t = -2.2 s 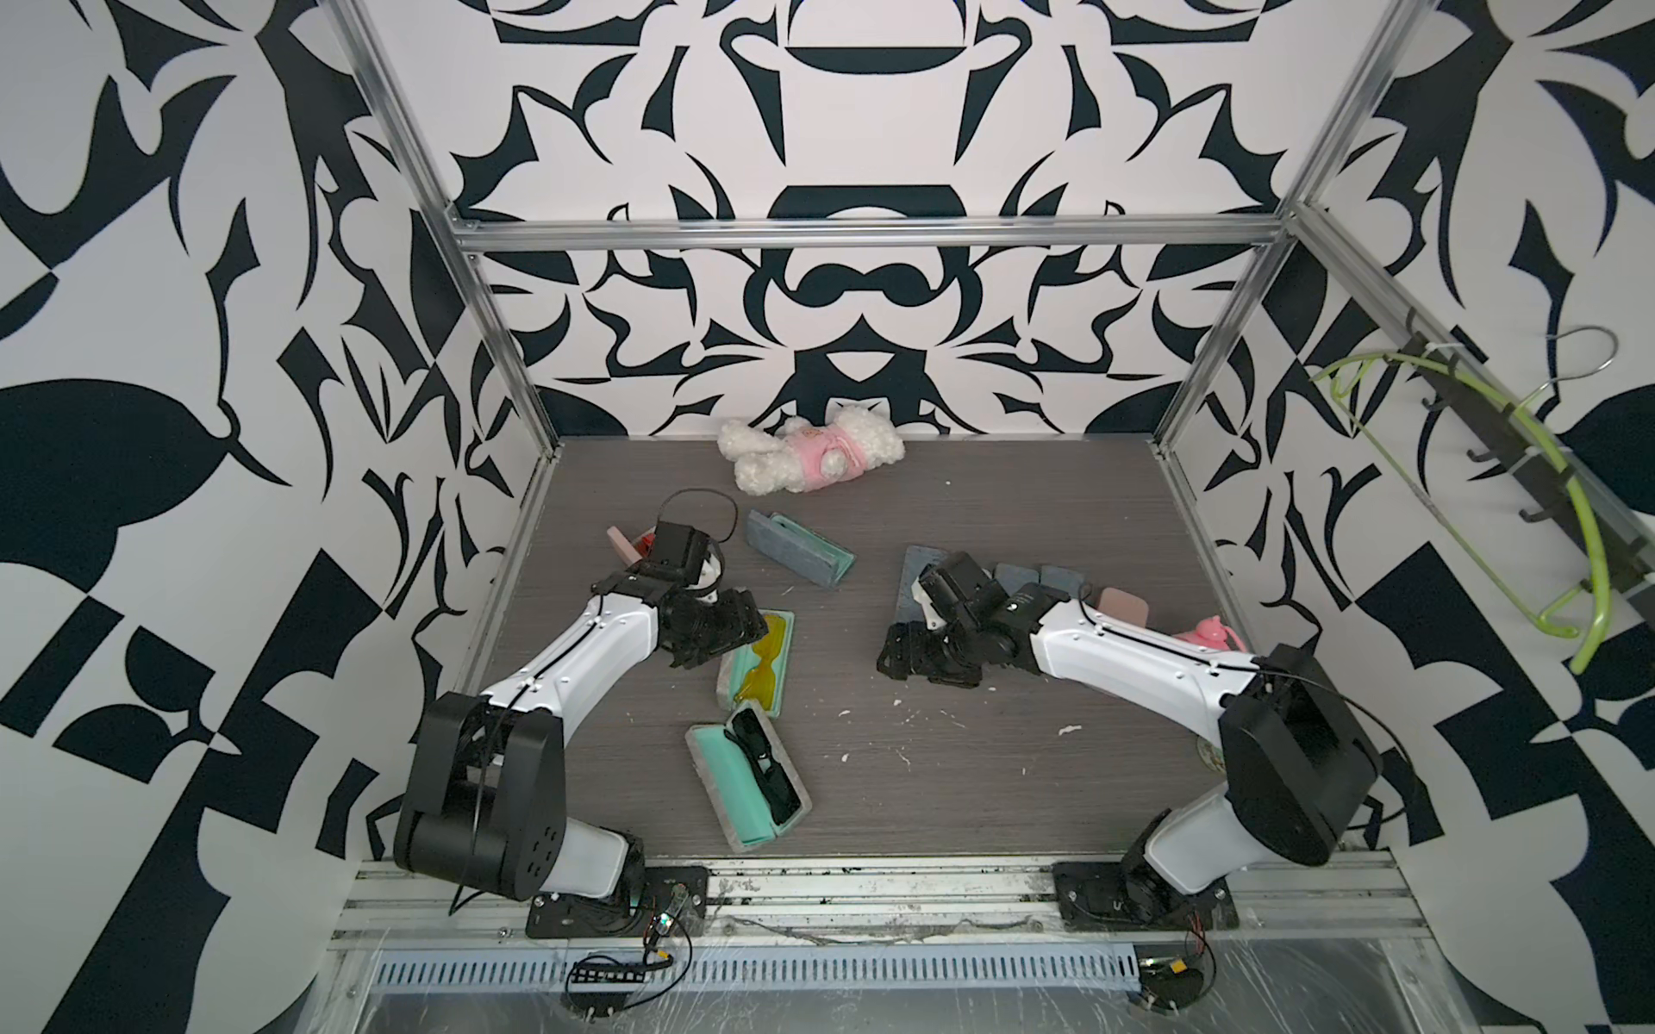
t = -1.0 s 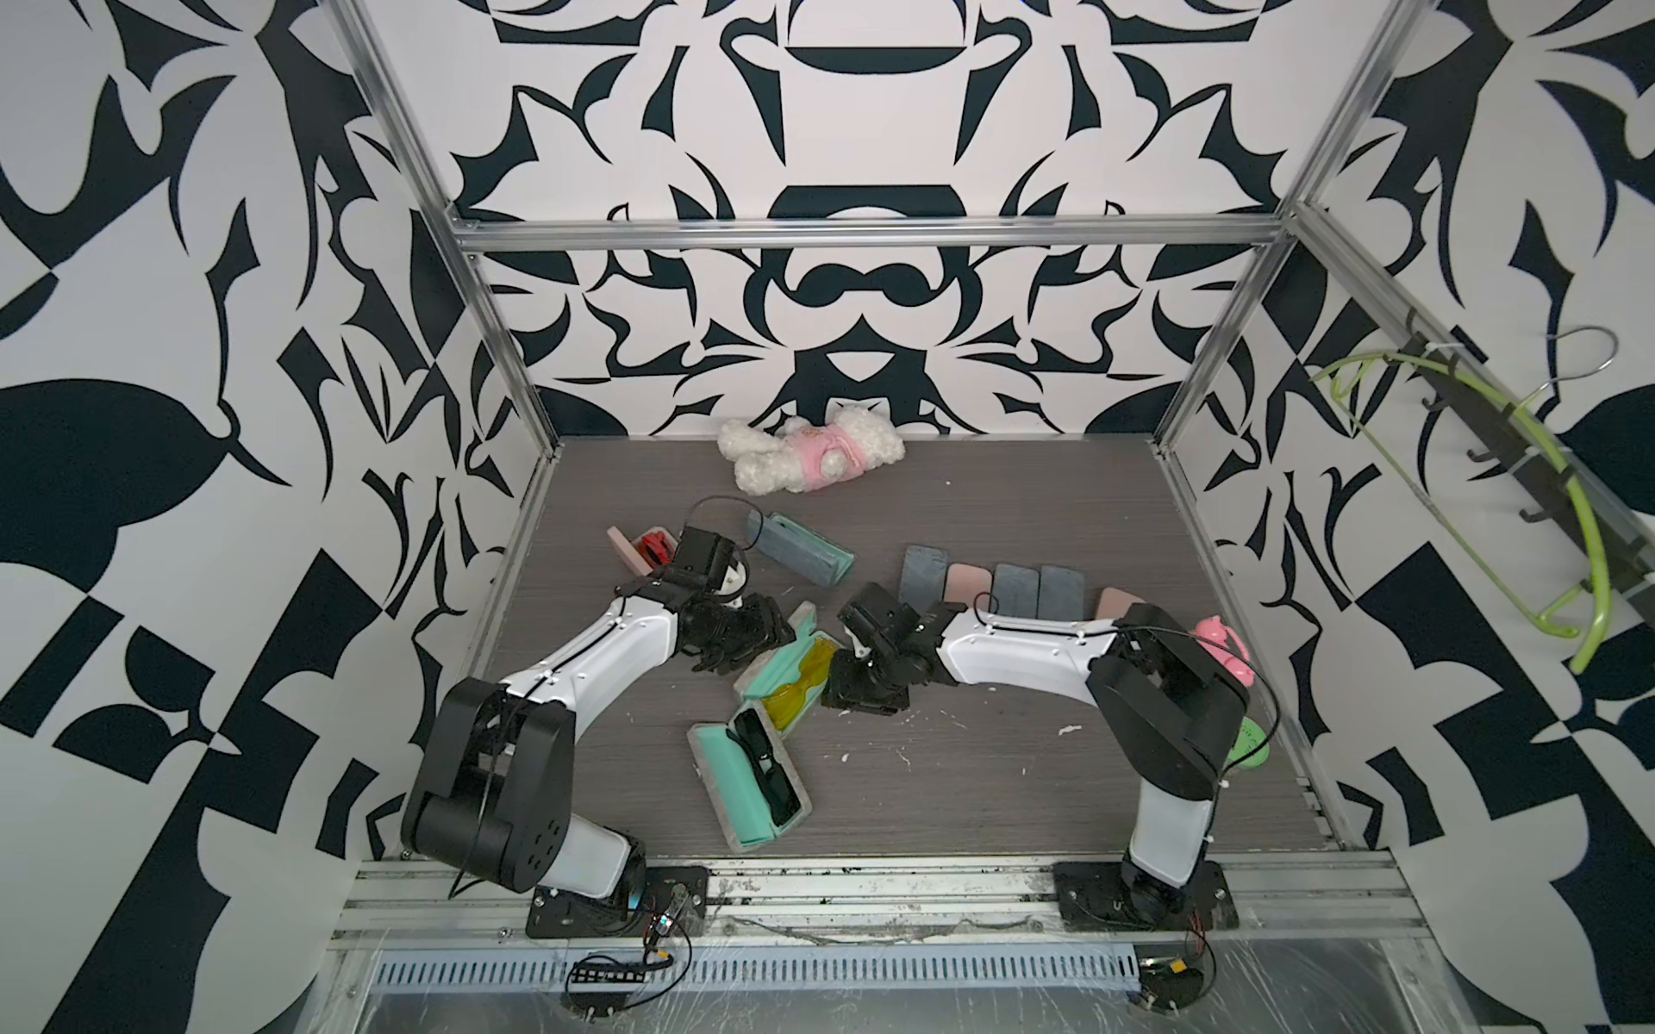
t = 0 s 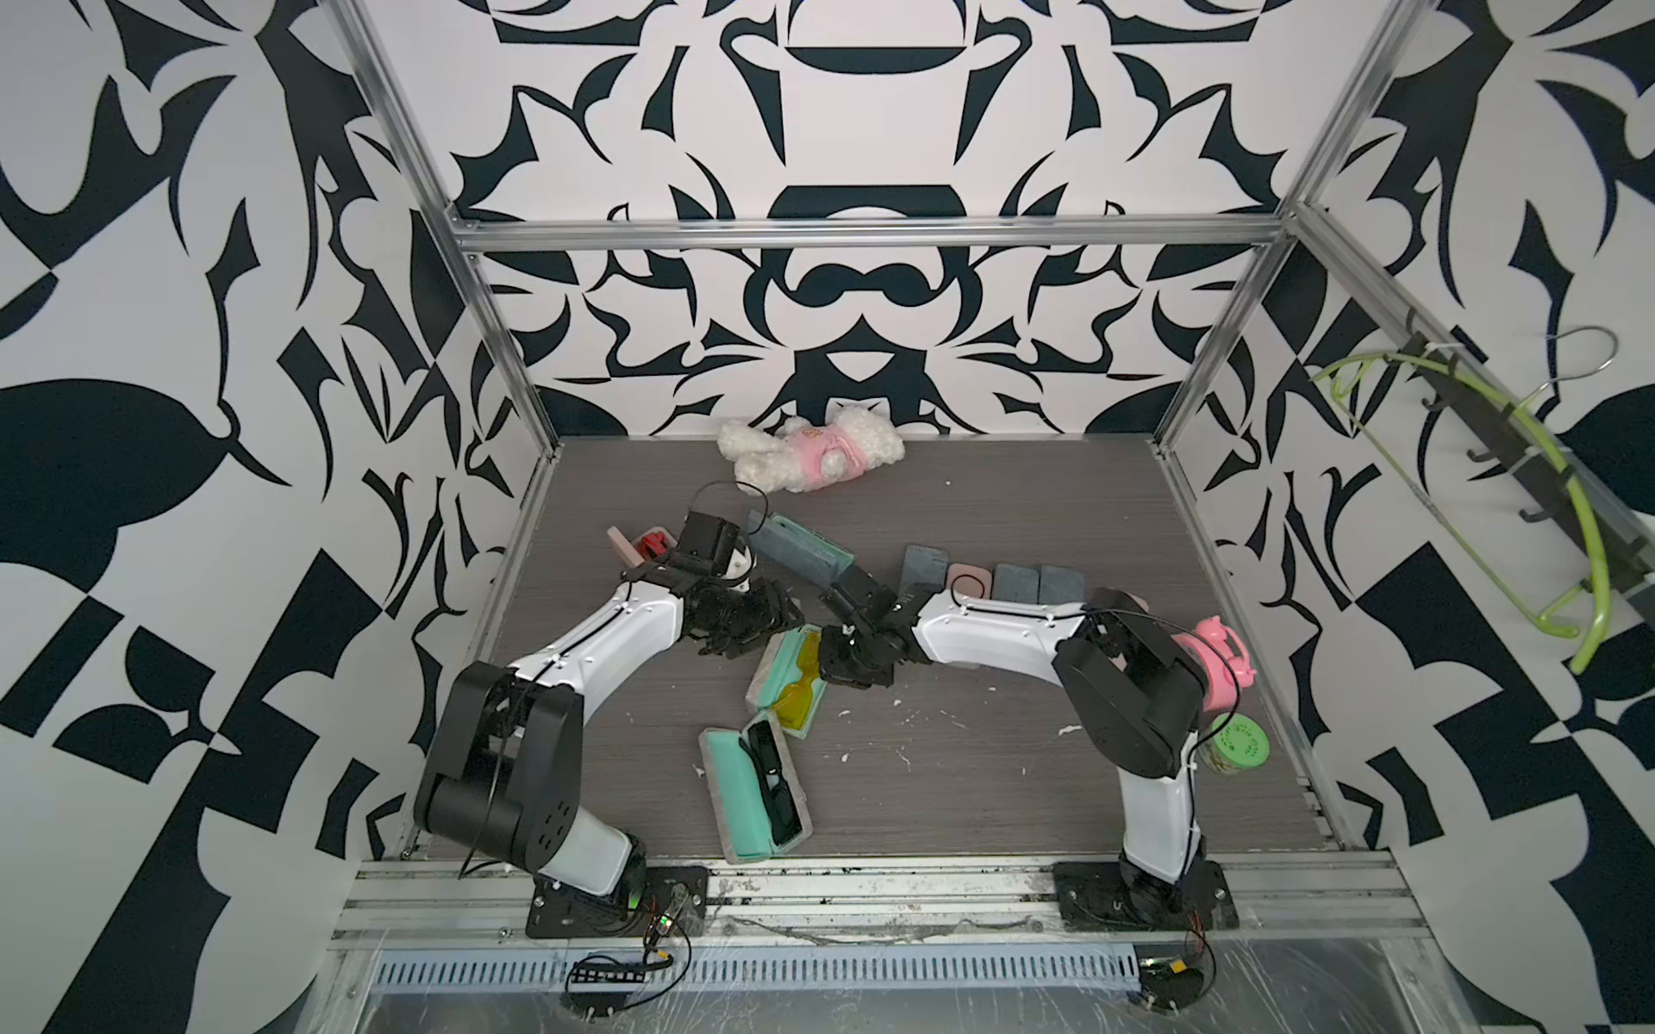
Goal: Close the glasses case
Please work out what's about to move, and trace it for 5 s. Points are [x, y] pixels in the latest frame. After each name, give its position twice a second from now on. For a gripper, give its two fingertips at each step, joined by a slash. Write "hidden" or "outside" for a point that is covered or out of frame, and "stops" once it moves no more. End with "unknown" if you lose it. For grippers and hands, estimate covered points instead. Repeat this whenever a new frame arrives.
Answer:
grey case with yellow glasses: [789, 677] [805, 670] [807, 670] [813, 670] [827, 672] stops
left gripper: [797, 626]/[802, 613] [804, 626]/[809, 615] [807, 630]/[812, 619] [812, 638]/[817, 628] [825, 645]/[830, 632] [829, 632]/[834, 621] [823, 628]/[828, 618] [811, 633]/[816, 622] [805, 649]/[810, 638] [800, 658]/[805, 648] [797, 662]/[802, 651]
right gripper: [820, 672]/[830, 680] [832, 652]/[842, 659] [837, 642]/[848, 648] [842, 648]/[853, 656] [847, 659]/[858, 667] [848, 665]/[859, 673] stops

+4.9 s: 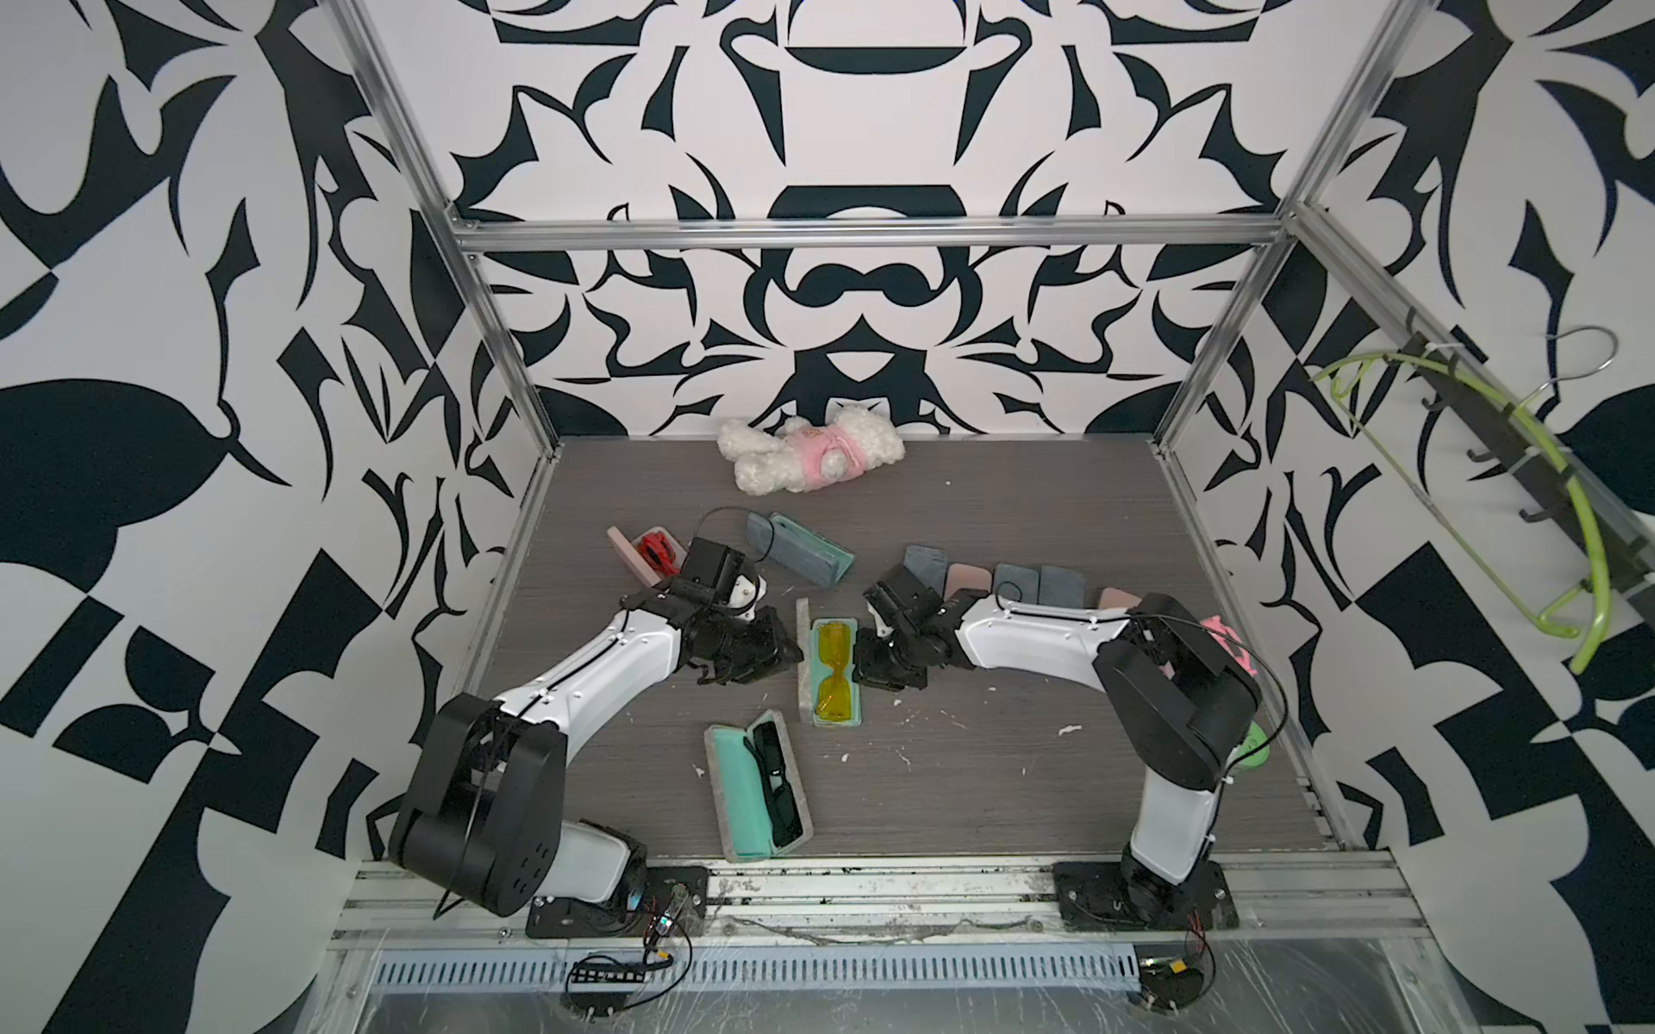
left gripper: [797, 662]/[802, 651] [798, 662]/[804, 651] [805, 662]/[810, 651] [809, 662]/[814, 652] [821, 664]/[827, 654] [827, 679]/[832, 668] [811, 688]/[848, 662] [804, 688]/[851, 667] [804, 688]/[851, 667] [800, 684]/[855, 667] [810, 664]/[866, 651]
right gripper: [848, 675]/[859, 682] [848, 675]/[859, 682] [848, 675]/[859, 682] [848, 675]/[859, 682] [848, 675]/[859, 682] [848, 675]/[859, 682] [848, 675]/[859, 682] [848, 675]/[859, 682] [848, 675]/[859, 682] [859, 666]/[870, 674] [889, 640]/[902, 651]

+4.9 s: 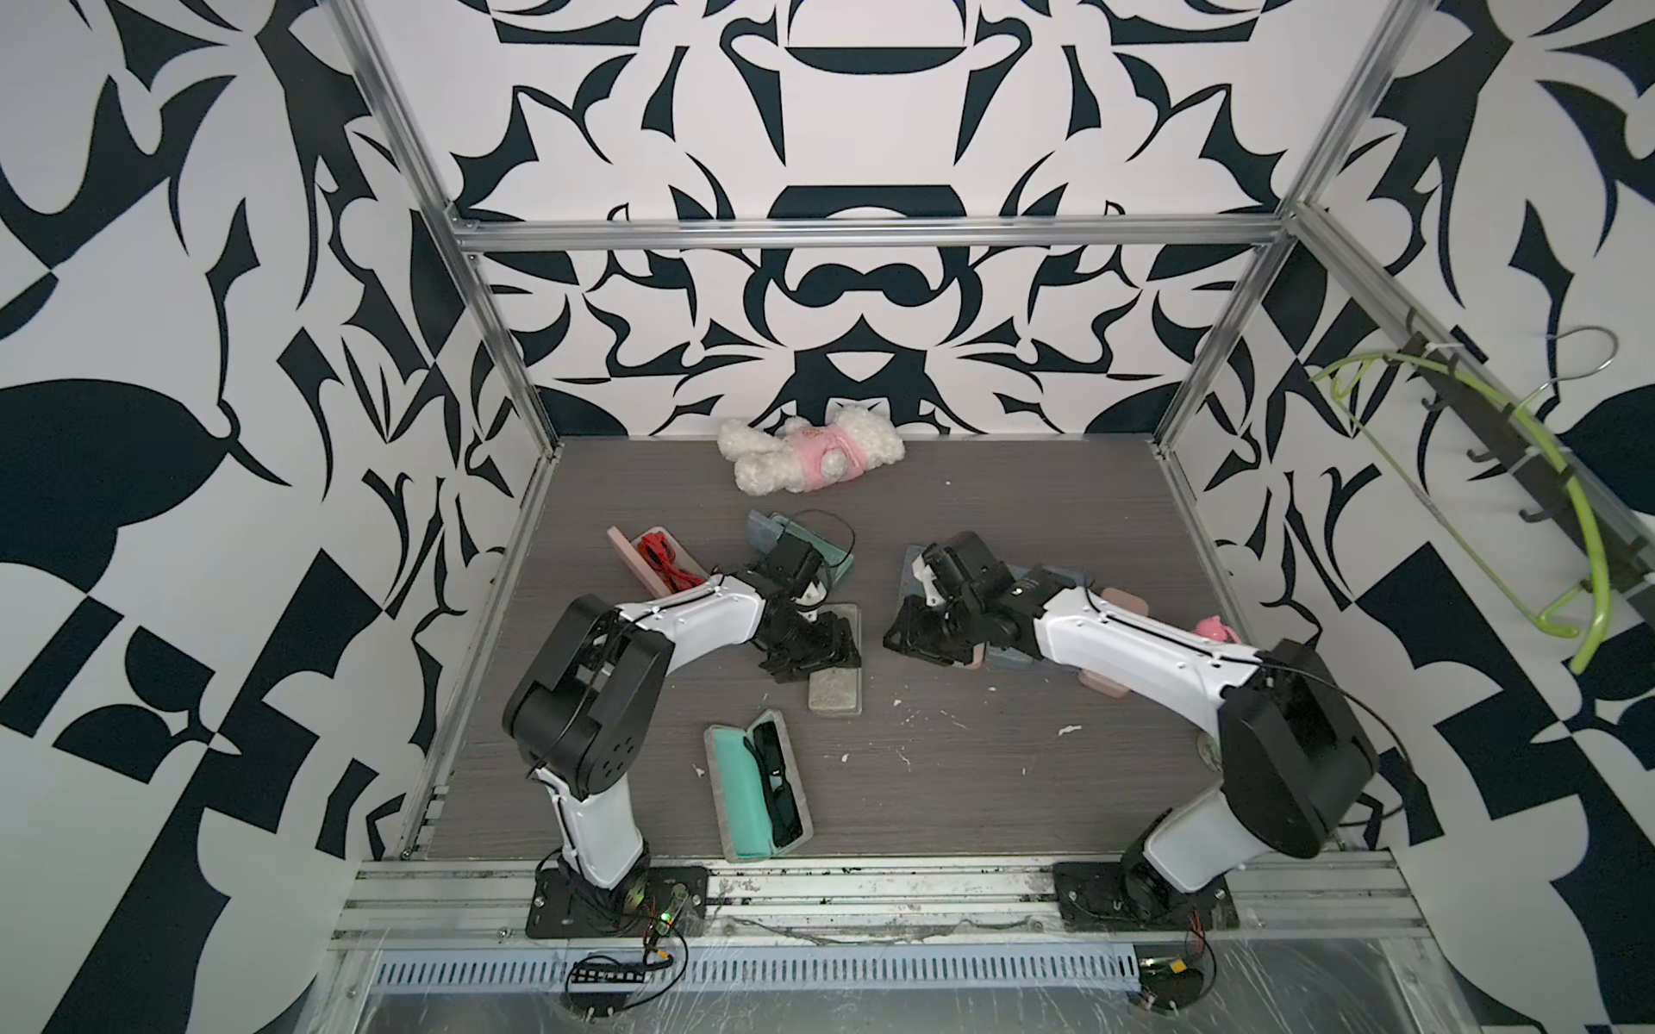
grey case with yellow glasses: [835, 659] [854, 622] [870, 593] stops
grey case with black glasses: [758, 786] [758, 786] [758, 786] [758, 786] [758, 786] [758, 786] [758, 786] [776, 779] [795, 753] [812, 719] [812, 715]
left gripper: [804, 675]/[861, 662] [826, 633]/[878, 623] [844, 599]/[894, 591] [848, 591]/[901, 580] [826, 573]/[868, 559] [778, 583]/[802, 566] [753, 601]/[773, 581] [749, 606]/[768, 587] [751, 610]/[769, 591] [753, 613]/[771, 595] [765, 658]/[782, 640]
right gripper: [882, 641]/[895, 651] [911, 637]/[923, 649] [934, 634]/[947, 646] [936, 636]/[949, 646] [926, 638]/[939, 648] [840, 691]/[853, 701] [786, 762]/[801, 774] [790, 771]/[806, 782] [801, 755]/[816, 764] [812, 732]/[825, 739] [815, 729]/[827, 737]

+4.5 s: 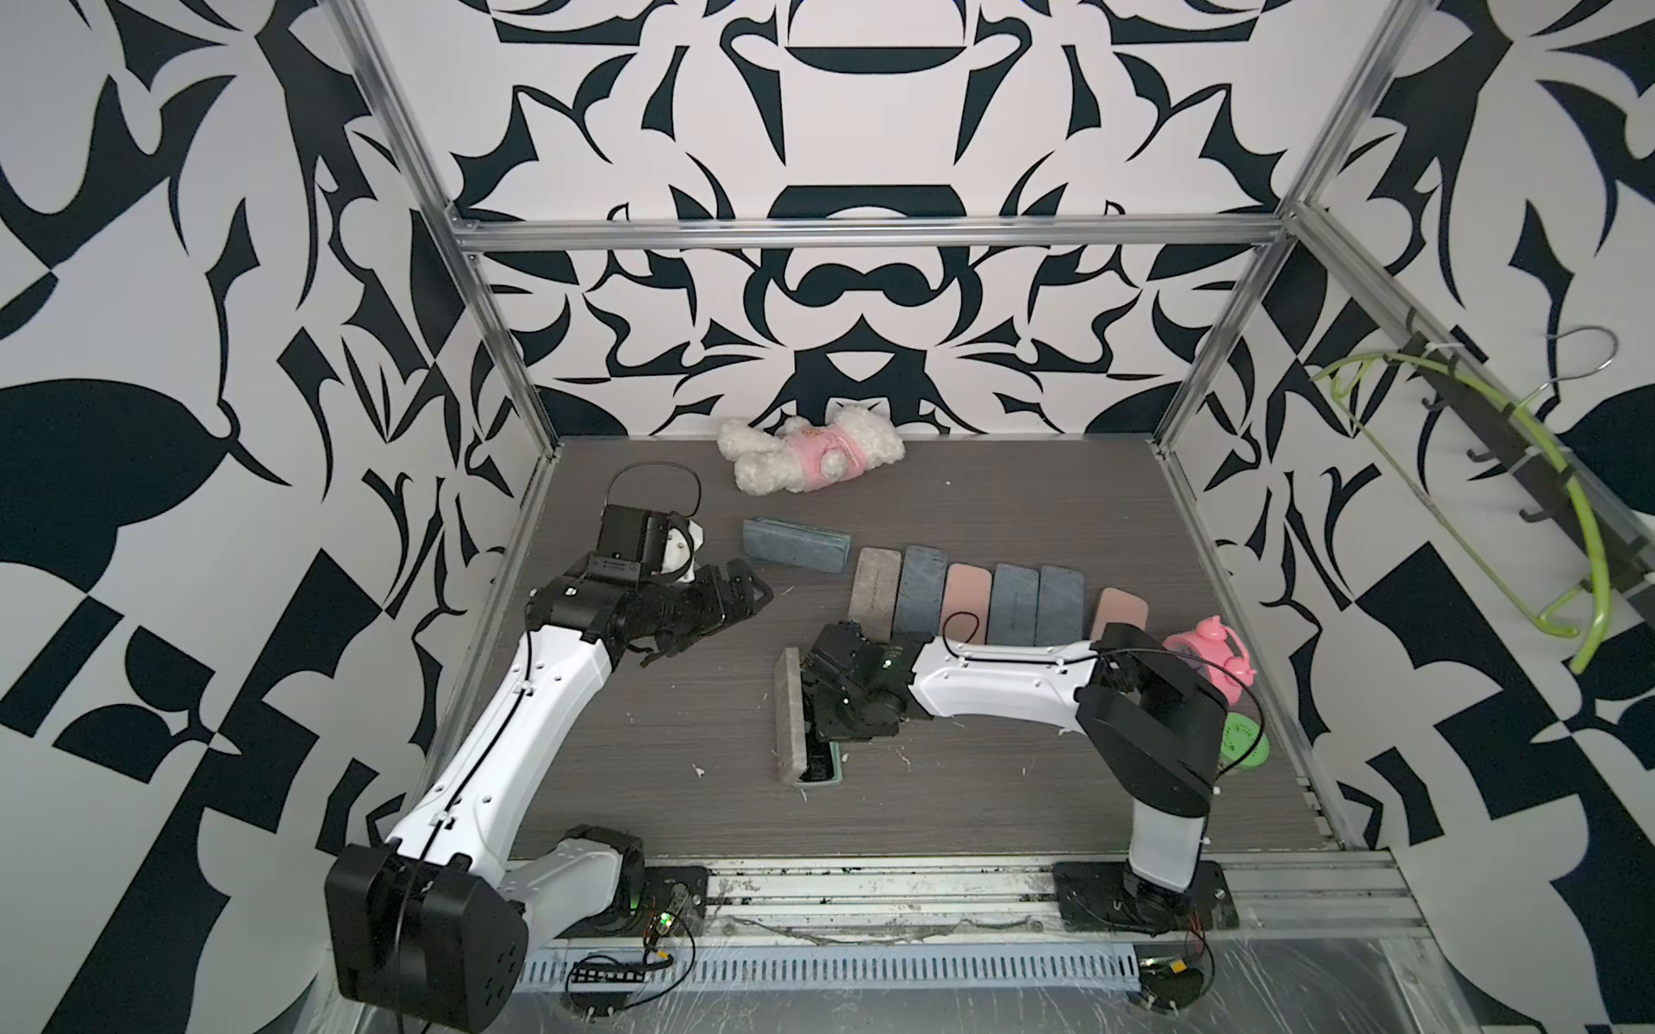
left gripper: [753, 613]/[771, 595] [765, 658]/[782, 640] [778, 703]/[794, 685] [776, 725]/[787, 712] [788, 731]/[798, 718] [791, 732]/[800, 719] [793, 732]/[801, 719] [797, 730]/[803, 719] stops

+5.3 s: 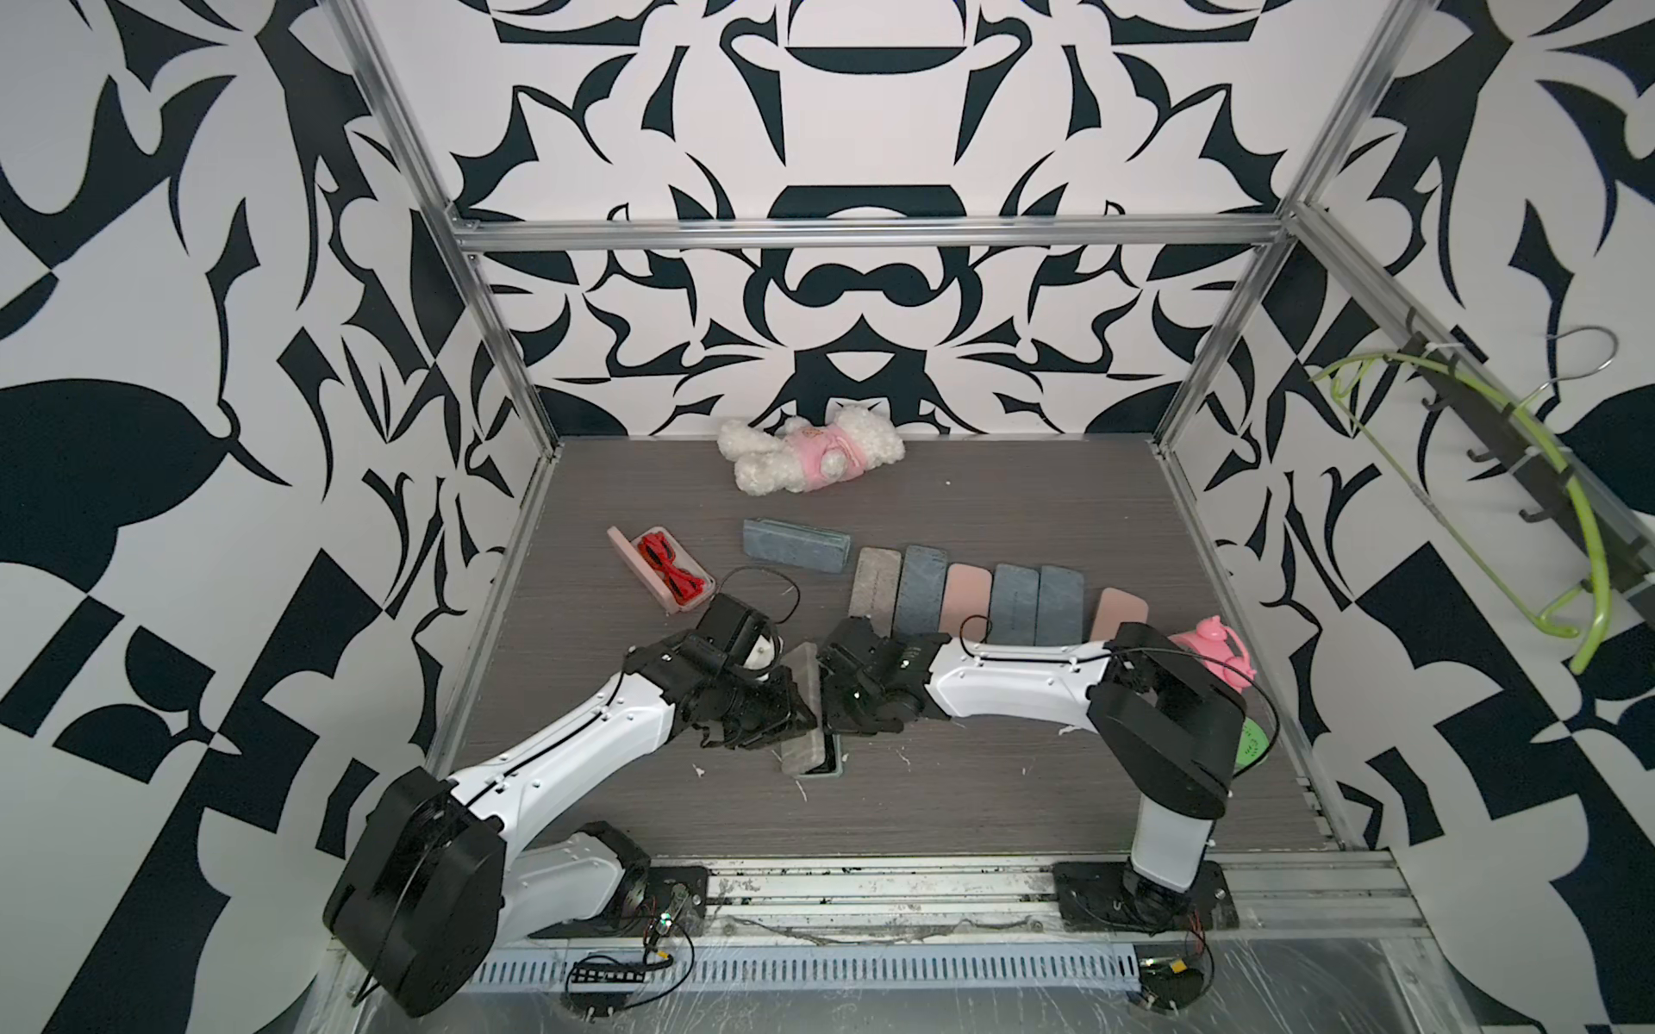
left gripper: [812, 729]/[817, 719] [817, 727]/[823, 716] [819, 729]/[825, 719] [810, 734]/[820, 723] [786, 738]/[822, 711] [782, 732]/[825, 700] [783, 723]/[828, 689] stops

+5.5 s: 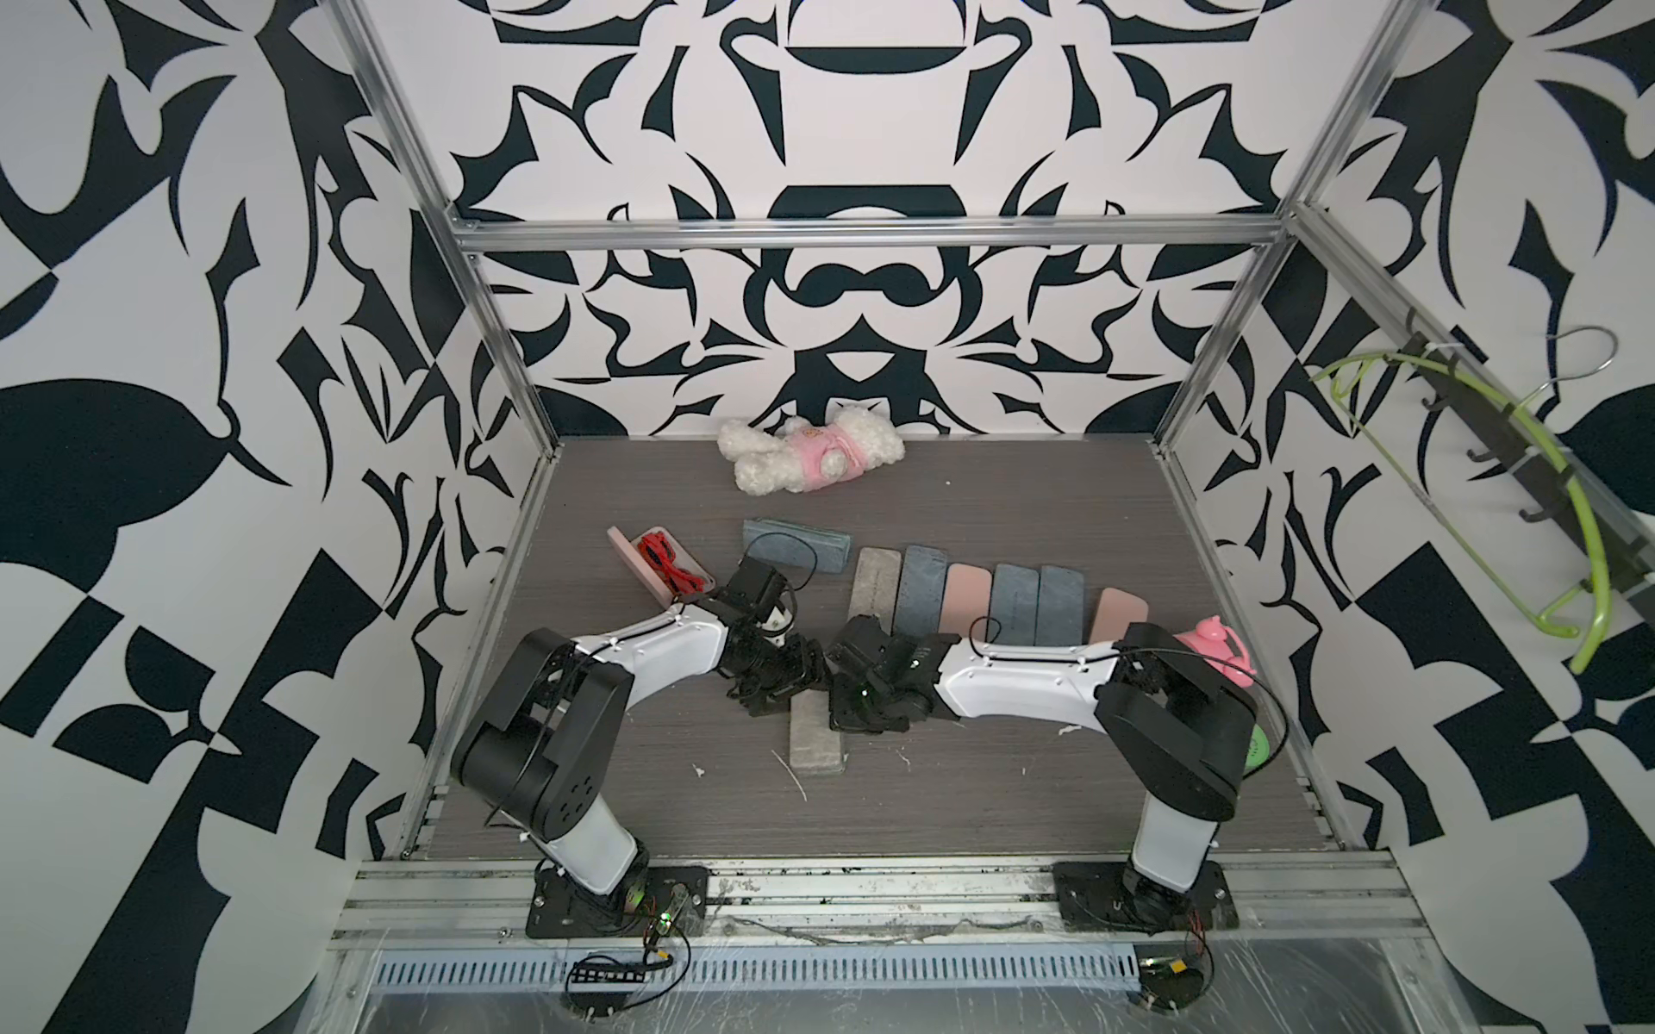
grey case with black glasses: [815, 713] [810, 714] [812, 716] [816, 716] [820, 714] [817, 713] [801, 710] [786, 711] [776, 716] [776, 697] [780, 657]
left gripper: [786, 708]/[835, 682] [781, 708]/[833, 680] [783, 706]/[835, 680] [788, 705]/[840, 680] [792, 702]/[845, 680] [788, 699]/[844, 680] [771, 693]/[831, 682] [753, 694]/[815, 689] [743, 705]/[805, 702] [745, 689]/[806, 687] [751, 647]/[809, 647]
right gripper: [830, 724]/[840, 732] [833, 719]/[843, 729] [835, 721]/[846, 729] [839, 717]/[849, 727] [842, 711]/[852, 721] [850, 701]/[863, 714] [870, 688]/[883, 701] [881, 685]/[894, 698] stops

